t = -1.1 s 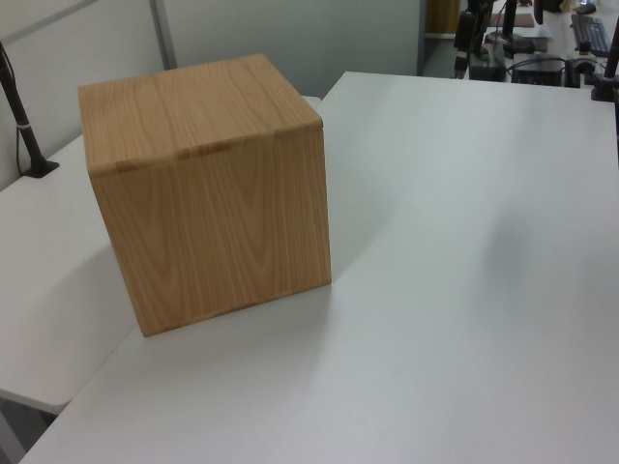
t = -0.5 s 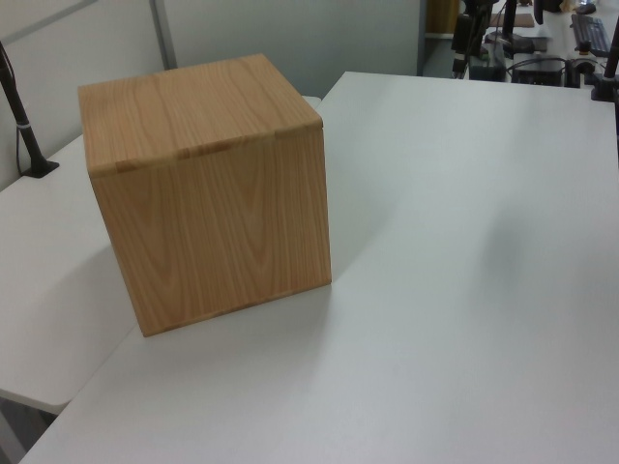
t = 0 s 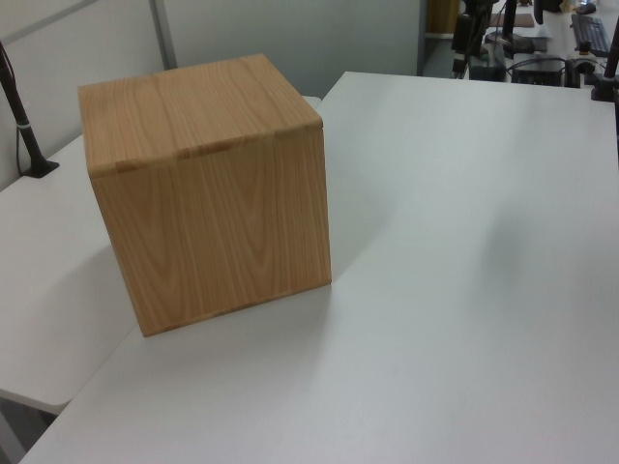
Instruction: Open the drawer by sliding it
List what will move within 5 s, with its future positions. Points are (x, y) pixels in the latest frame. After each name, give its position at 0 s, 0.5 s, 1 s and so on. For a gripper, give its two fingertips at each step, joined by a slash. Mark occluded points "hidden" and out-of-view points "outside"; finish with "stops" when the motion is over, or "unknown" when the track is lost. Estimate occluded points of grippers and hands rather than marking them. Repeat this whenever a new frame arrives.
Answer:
wooden drawer: (222, 138) (222, 138) (222, 138) (222, 138) (222, 138) (222, 138) (222, 138) (227, 137) (243, 134) (272, 127) (300, 120)
gripper: (472, 56)/(458, 72) (470, 62)/(447, 75) (393, 75)/(374, 71) (342, 99)/(329, 94) (332, 99)/(318, 92) (316, 107)/(301, 99) (307, 117)/(294, 111) (302, 119)/(296, 116) (322, 114)/(317, 112) (346, 106)/(341, 105) (369, 99)/(365, 98)

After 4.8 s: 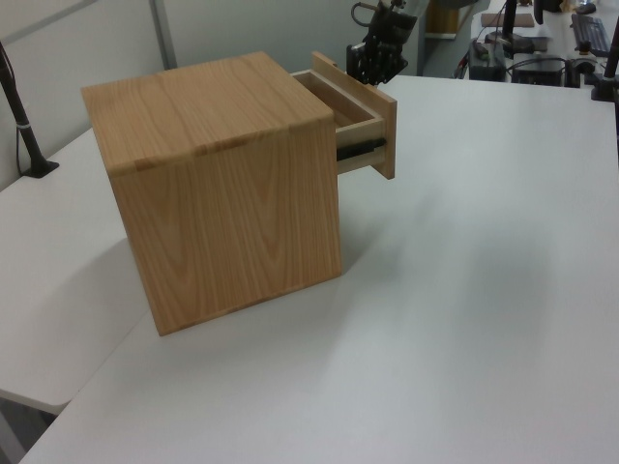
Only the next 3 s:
wooden drawer: (289, 123) (314, 117) (336, 112) (344, 110) stops
gripper: (360, 101)/(356, 100) (381, 94)/(377, 94) (404, 87)/(400, 88) (433, 70)/(405, 71) (463, 47)/(430, 51) (472, 44)/(445, 57) (471, 44)/(455, 62)

